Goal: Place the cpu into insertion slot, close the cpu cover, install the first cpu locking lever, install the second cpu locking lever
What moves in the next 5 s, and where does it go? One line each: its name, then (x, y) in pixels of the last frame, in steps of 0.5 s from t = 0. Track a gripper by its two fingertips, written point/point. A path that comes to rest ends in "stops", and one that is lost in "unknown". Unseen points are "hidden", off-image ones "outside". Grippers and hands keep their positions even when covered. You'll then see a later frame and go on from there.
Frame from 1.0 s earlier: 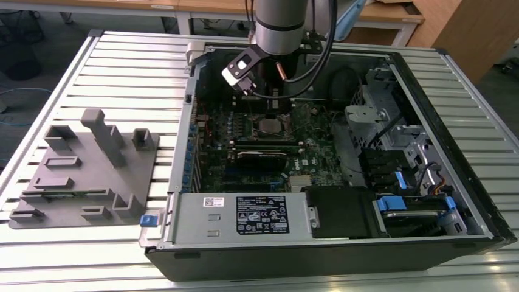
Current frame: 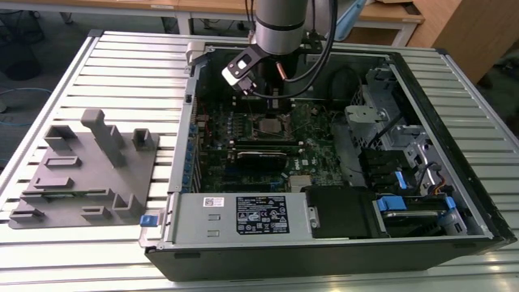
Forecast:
gripper: (271, 123)/(271, 123) (271, 121)/(271, 121) (272, 118)/(272, 118) (273, 113)/(273, 113) (273, 110)/(273, 110) (274, 107)/(274, 107) (274, 104)/(274, 104) stops

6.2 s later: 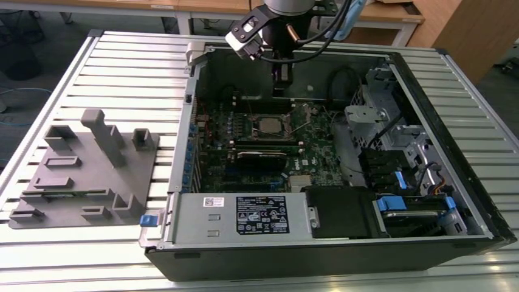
gripper: (277, 104)/(277, 104) (278, 104)/(278, 104) (282, 104)/(282, 104) (289, 104)/(289, 104) (297, 104)/(297, 104) (304, 104)/(304, 104) (310, 104)/(310, 104) (315, 104)/(315, 104) (320, 104)/(320, 104) stops

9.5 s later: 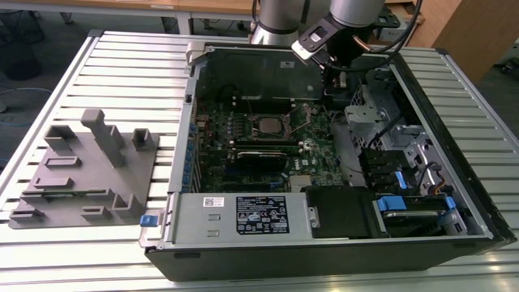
gripper: (322, 107)/(322, 107) (322, 107)/(322, 107) (322, 109)/(322, 109) (321, 112)/(321, 112) (320, 115)/(320, 115) (319, 116)/(319, 116) (319, 118)/(318, 118) (318, 119)/(318, 119) stops

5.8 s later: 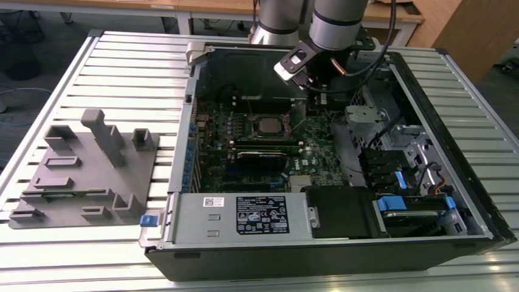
metal CPU socket cover: (298, 116) (293, 115) (288, 114) (277, 120) (271, 123) stops
gripper: (308, 120)/(308, 120) (302, 120)/(302, 120) (296, 120)/(296, 120) (291, 121)/(291, 120) (288, 121)/(288, 121) (288, 121)/(288, 121) (286, 121)/(286, 121) (285, 122)/(285, 121) (284, 122)/(284, 122) (279, 122)/(279, 122) (275, 122)/(275, 122)

